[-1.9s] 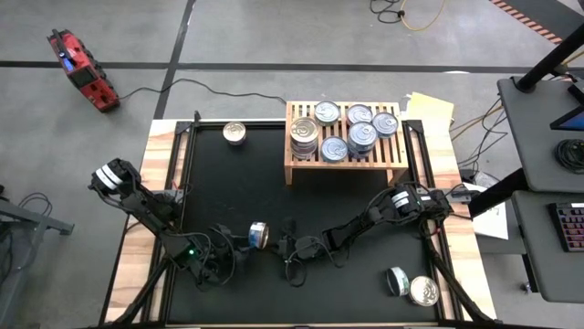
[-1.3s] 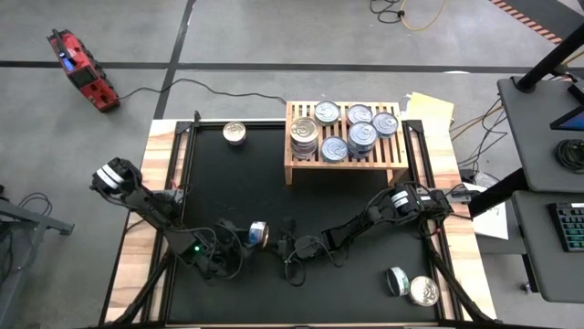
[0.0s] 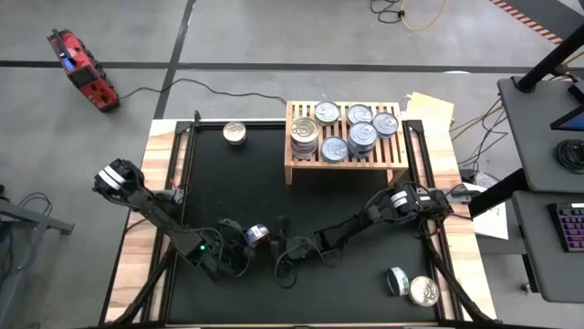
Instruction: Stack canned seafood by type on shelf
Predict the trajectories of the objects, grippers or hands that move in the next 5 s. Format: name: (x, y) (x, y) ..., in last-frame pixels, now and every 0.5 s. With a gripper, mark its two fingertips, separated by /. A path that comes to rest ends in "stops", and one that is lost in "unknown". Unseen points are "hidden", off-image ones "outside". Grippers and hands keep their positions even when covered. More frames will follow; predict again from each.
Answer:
gold-lidded can with blue label: (257, 235) (258, 234) (249, 219) (242, 185) (233, 148) (238, 118) (254, 97) (273, 92) (283, 100) (287, 106) (290, 109)
left gripper: (249, 230)/(258, 245) (251, 232)/(260, 243) (243, 219)/(254, 228) (235, 185)/(246, 193) (226, 148)/(237, 157) (232, 120)/(241, 128) (253, 99)/(254, 106) (274, 93)/(271, 99) (283, 101)/(280, 106) (287, 107)/(284, 112) (290, 110)/(287, 116)
right gripper: (259, 235)/(261, 244) (260, 234)/(262, 244) (270, 241)/(271, 247) (286, 235)/(287, 241) (292, 231)/(293, 237) (292, 230)/(293, 235) (293, 227)/(294, 232) (295, 223)/(296, 228) stops

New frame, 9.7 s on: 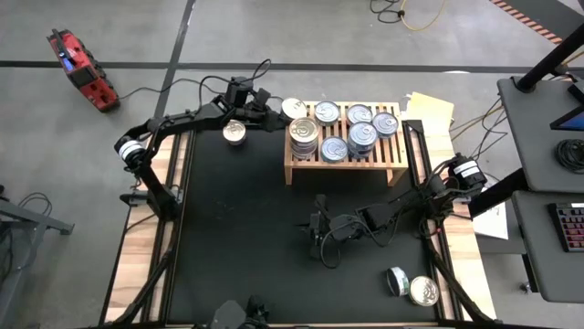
left gripper: (293, 120)/(285, 117) (293, 120)/(284, 116) (292, 121)/(283, 116) (290, 121)/(282, 117) (289, 124)/(282, 119) (278, 116)/(275, 115) (273, 102)/(271, 104) (277, 101)/(275, 103) (281, 105)/(279, 107) stops

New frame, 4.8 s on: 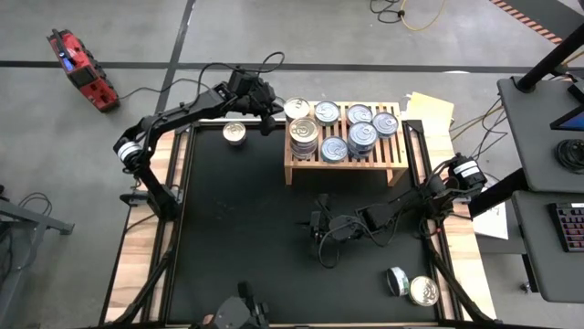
left gripper: (285, 108)/(283, 111) (285, 99)/(283, 101) (286, 101)/(284, 103) (282, 112)/(281, 115) (268, 135)/(268, 138) (265, 173)/(265, 175) (271, 185)/(271, 187) stops
right gripper: (296, 221)/(297, 225) (296, 221)/(297, 225) (296, 221)/(297, 225) (298, 222)/(299, 226) (305, 225)/(306, 228) (323, 222)/(321, 228) (352, 228)/(347, 238) (385, 253)/(376, 261) (398, 270)/(385, 275) (402, 278)/(387, 283) (402, 279)/(390, 284)

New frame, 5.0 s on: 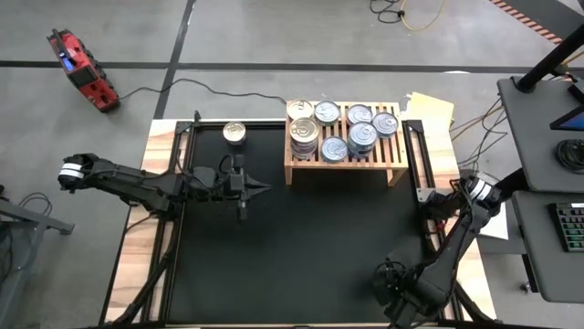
silver can with green label: hidden hidden hidden (342, 254) (314, 241) (313, 236) (312, 231) (307, 233) (301, 236) (297, 231) (297, 230)
left gripper: (273, 186)/(273, 188) (275, 187)/(275, 189) (277, 188)/(277, 190) (278, 187)/(278, 190) (277, 195)/(277, 197) (283, 205)/(283, 211) (290, 216)/(289, 224) (292, 219)/(289, 235) (293, 218)/(287, 241) (297, 219)/(290, 241) (295, 220)/(290, 236)
right gripper: (402, 279)/(390, 284) (397, 275)/(386, 281) (392, 271)/(381, 279) (347, 250)/(339, 261) (317, 237)/(313, 249) (316, 232)/(314, 244) (316, 227)/(315, 239) (311, 228)/(310, 241) (305, 231)/(304, 243) (302, 224)/(300, 239) (302, 222)/(299, 241)

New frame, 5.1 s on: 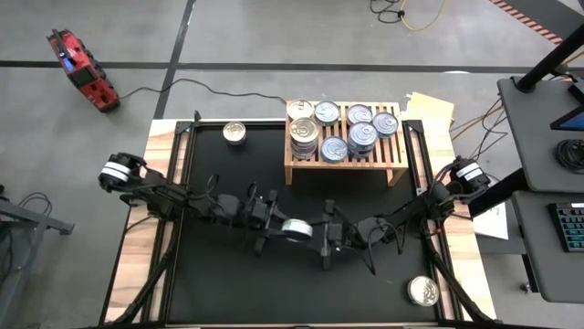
silver can with green label: (297, 230) (280, 235) (267, 228) (271, 229) (273, 228) (274, 220) (297, 211) (360, 182) (352, 195) (351, 206) (364, 183)
left gripper: (294, 220)/(290, 235) (276, 224)/(277, 234) (266, 220)/(268, 223) (269, 222)/(272, 225) (270, 221)/(273, 224) (268, 214)/(272, 222) (273, 209)/(261, 220) (269, 202)/(256, 218) (270, 195)/(260, 212) (269, 192)/(262, 210) (270, 190)/(263, 209)
right gripper: (302, 222)/(299, 241) (316, 230)/(313, 257) (308, 245)/(305, 254) (285, 238)/(281, 232) (281, 237)/(277, 231) (282, 228)/(279, 222) (303, 220)/(304, 211) (362, 190)/(365, 181) (355, 202)/(358, 193) (357, 213)/(357, 201) (370, 191)/(371, 180)

